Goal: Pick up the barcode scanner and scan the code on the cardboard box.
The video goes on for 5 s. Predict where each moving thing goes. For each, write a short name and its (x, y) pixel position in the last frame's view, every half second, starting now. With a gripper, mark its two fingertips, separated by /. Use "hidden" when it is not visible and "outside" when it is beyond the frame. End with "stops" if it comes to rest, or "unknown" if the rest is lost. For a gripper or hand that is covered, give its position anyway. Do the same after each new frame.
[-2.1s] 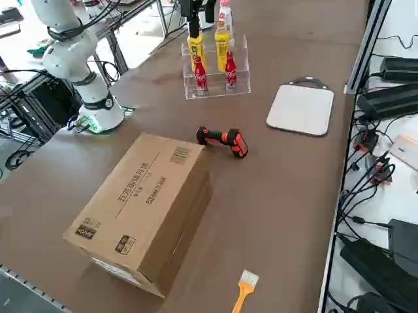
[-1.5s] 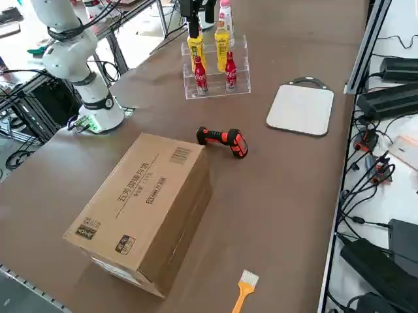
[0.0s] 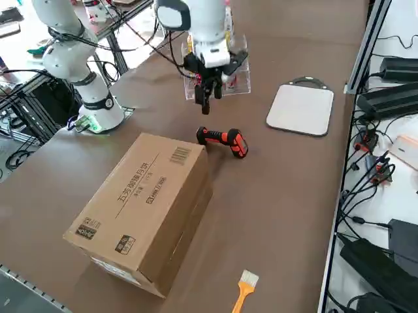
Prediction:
gripper: (206, 113)/(218, 98) (207, 121)/(219, 106) (212, 129)/(223, 114) (219, 128)/(229, 113) (229, 129)/(239, 114) (235, 123)/(243, 107) (229, 120)/(238, 105) (222, 128)/(230, 113) (222, 146)/(231, 131) (221, 153)/(229, 139) (221, 152)/(229, 139)

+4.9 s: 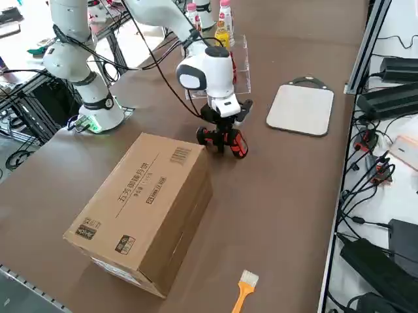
red and black barcode scanner: (224, 141) (224, 140) (224, 138) (222, 134) (218, 119) (213, 104) (192, 101) (166, 103) (148, 108) (153, 119) (155, 126)
gripper: (221, 152)/(229, 139) (222, 151)/(228, 140) (221, 149)/(225, 144) (223, 146)/(226, 141) (223, 132)/(226, 126) (214, 116)/(219, 110) (190, 106)/(195, 100) (157, 112)/(163, 104) (146, 123)/(153, 115) (153, 137)/(160, 128) (153, 142)/(161, 133)

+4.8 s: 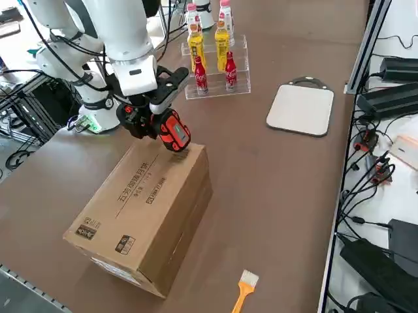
red and black barcode scanner: (155, 125) (155, 126) (155, 127) (154, 128) (165, 115) (176, 101) (187, 99) (200, 107) (205, 116) (207, 123) (208, 128)
gripper: (154, 140)/(161, 132) (153, 142)/(160, 133) (151, 143)/(158, 135) (152, 143)/(159, 135) (157, 137)/(164, 129) (170, 116)/(176, 109) (187, 110)/(192, 103) (200, 120)/(203, 114) (205, 128)/(208, 122) (207, 137)/(210, 131) (210, 143)/(213, 138)

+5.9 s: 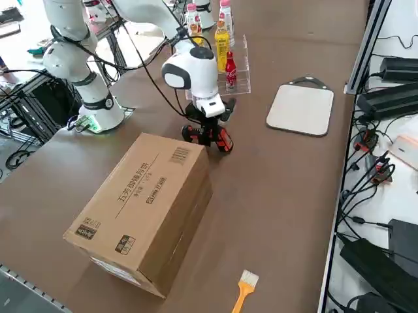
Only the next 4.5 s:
gripper: (208, 148)/(211, 142) (208, 148)/(211, 143) (208, 149)/(212, 142) (207, 151)/(213, 139) (208, 150)/(216, 136) (209, 130)/(217, 115) (203, 95)/(213, 78) (194, 54)/(207, 37) (197, 40)/(212, 25) (201, 44)/(218, 29)

